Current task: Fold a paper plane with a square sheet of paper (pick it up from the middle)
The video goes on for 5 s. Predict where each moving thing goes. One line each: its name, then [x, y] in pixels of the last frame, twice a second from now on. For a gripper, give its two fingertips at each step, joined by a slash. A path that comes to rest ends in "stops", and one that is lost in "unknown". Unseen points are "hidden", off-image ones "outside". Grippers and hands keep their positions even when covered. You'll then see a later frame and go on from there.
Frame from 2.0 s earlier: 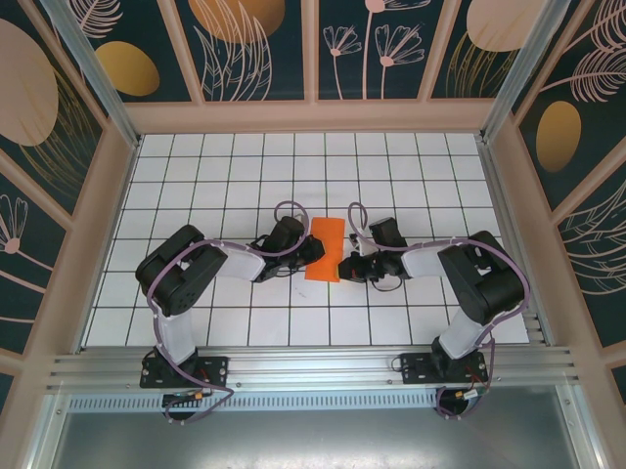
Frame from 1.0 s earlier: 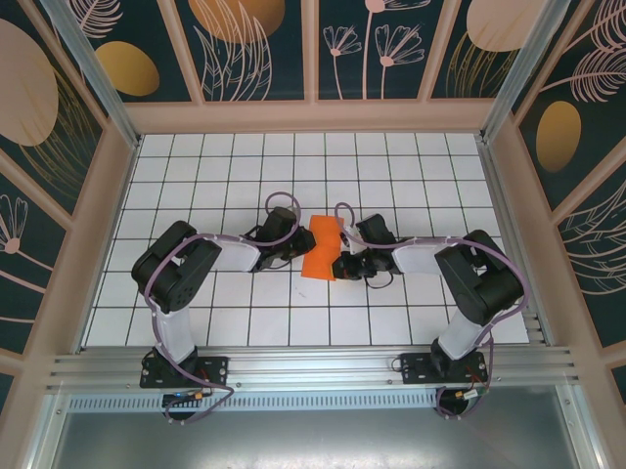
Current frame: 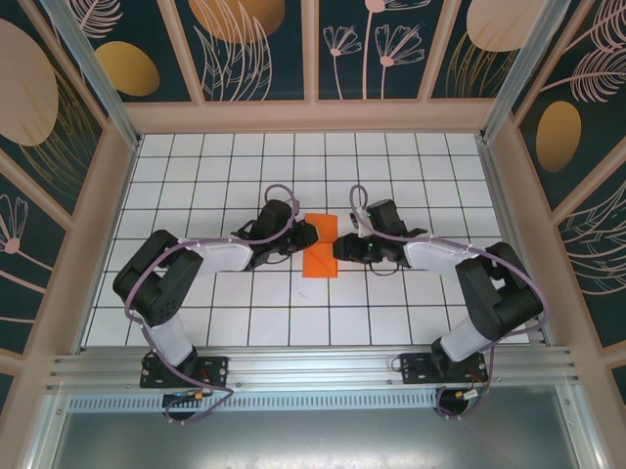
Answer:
orange paper sheet: [321, 245] [321, 246] [321, 246] [321, 246] [321, 246] [320, 245] [329, 236] [349, 221] [353, 243] [335, 256] [335, 256]
robot's left gripper: [314, 236]/[317, 234] [318, 248]/[320, 247] [317, 251]/[320, 250] [317, 251]/[320, 250] [317, 251]/[320, 250] [317, 251]/[320, 250] [316, 247]/[321, 245] [289, 213]/[298, 209] [256, 220]/[263, 216] [235, 220]/[243, 215] [301, 231]/[304, 230]
robot's right gripper: [333, 253]/[343, 254] [336, 242]/[348, 245] [332, 242]/[343, 245] [331, 242]/[339, 244] [329, 242]/[337, 244] [329, 246]/[335, 248] [333, 248]/[333, 248] [363, 213]/[364, 213] [352, 247]/[352, 247] [311, 272]/[323, 266] [351, 239]/[365, 240]

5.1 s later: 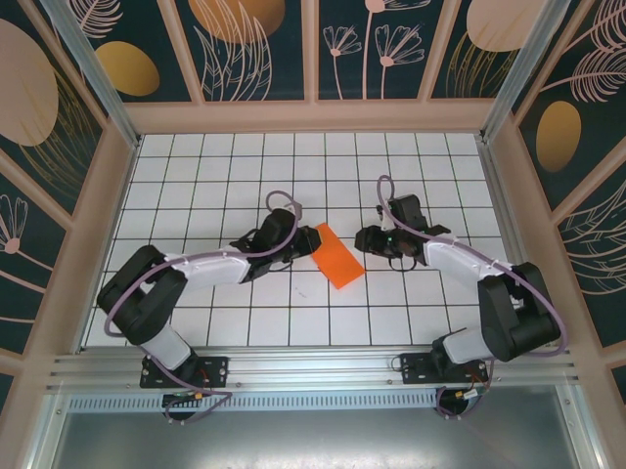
robot's left gripper: [315, 237]/[318, 237] [320, 251]/[322, 250] [318, 257]/[320, 256] [325, 251]/[328, 251] [329, 250]/[332, 250] [330, 251]/[333, 252] [326, 246]/[333, 246] [339, 271]/[353, 280] [336, 272]/[349, 283] [343, 274]/[344, 275] [339, 270]/[340, 271]
robot's right gripper: [357, 242]/[369, 245] [352, 252]/[362, 255] [347, 254]/[357, 256] [348, 261]/[355, 263] [347, 260]/[353, 262] [344, 252]/[349, 254] [346, 256]/[347, 256] [344, 253]/[344, 254] [343, 253]/[343, 253] [344, 252]/[345, 253] [345, 247]/[350, 251]

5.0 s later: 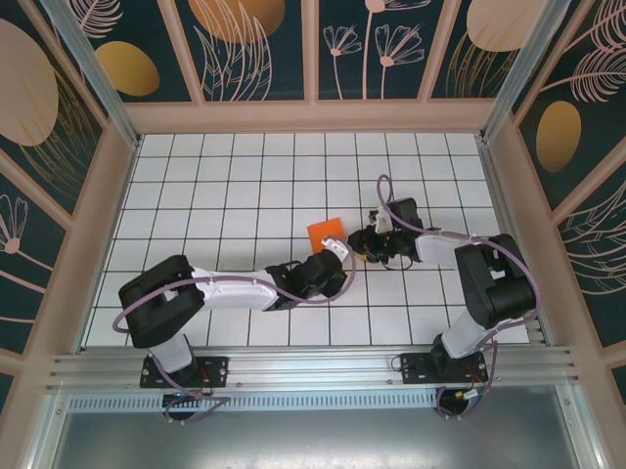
robot's left gripper: [339, 270]/[340, 270] [334, 265]/[335, 265] [334, 265]/[334, 266] [328, 263]/[329, 263] [322, 261]/[323, 261] stops
robot's right gripper: [345, 247]/[351, 251] [350, 242]/[354, 244] [331, 223]/[333, 224] [329, 233]/[331, 233] [329, 233]/[331, 233] [328, 233]/[330, 233] [328, 233]/[330, 233] [328, 233]/[330, 233] [327, 233]/[330, 233] [331, 219]/[337, 220] [331, 252]/[332, 252]

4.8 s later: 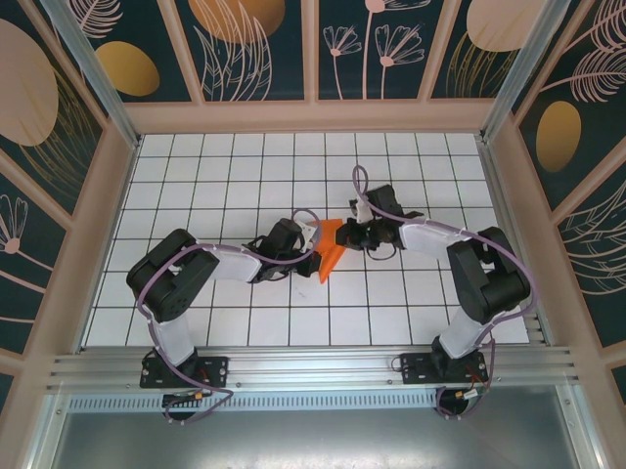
robot's right gripper: [335, 240]/[336, 240] [329, 253]/[329, 253] [330, 260]/[331, 261] [336, 246]/[337, 247] [337, 253]/[338, 254] [339, 242]/[340, 243] [341, 245]/[342, 246] [343, 239]/[344, 239] [345, 236]/[347, 237] [331, 261]/[332, 261] [331, 264]/[332, 265]

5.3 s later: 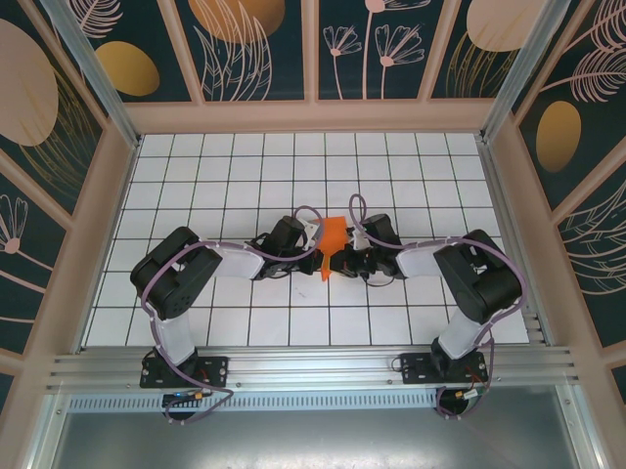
robot's right gripper: [328, 267]/[329, 267] [327, 269]/[328, 269] [325, 275]/[326, 276] [322, 272]/[323, 273] [322, 278]/[323, 278] [320, 274]/[321, 275] [319, 278]/[320, 279] [327, 264]/[328, 265] [332, 261]/[333, 261] [333, 254]/[334, 255] [339, 247]/[341, 248]

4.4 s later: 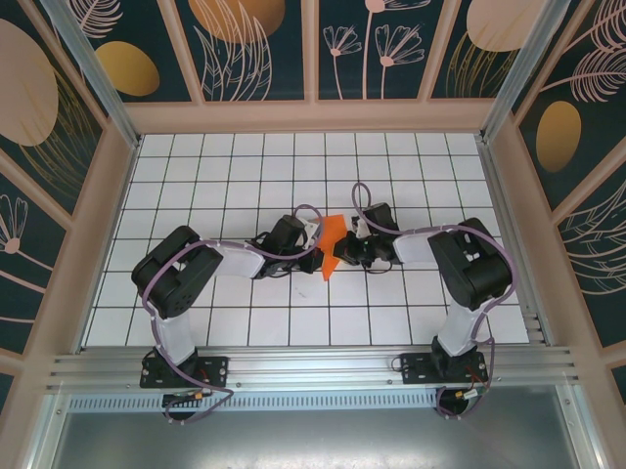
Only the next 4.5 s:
robot's left gripper: [321, 259]/[322, 259] [321, 259]/[322, 259] [321, 259]/[322, 259] [322, 259]/[322, 259] [322, 259]/[322, 259] [310, 255]/[320, 257] [321, 236]/[325, 236] [326, 248]/[327, 248] [322, 251]/[323, 251] [325, 254]/[325, 254]
robot's right gripper: [333, 254]/[334, 255] [338, 248]/[340, 249] [339, 246]/[341, 247] [342, 242]/[344, 243] [344, 239]/[346, 240] [345, 240]/[346, 241] [344, 240]/[346, 241] [344, 240]/[346, 240] [345, 228]/[352, 232] [346, 231]/[353, 235]

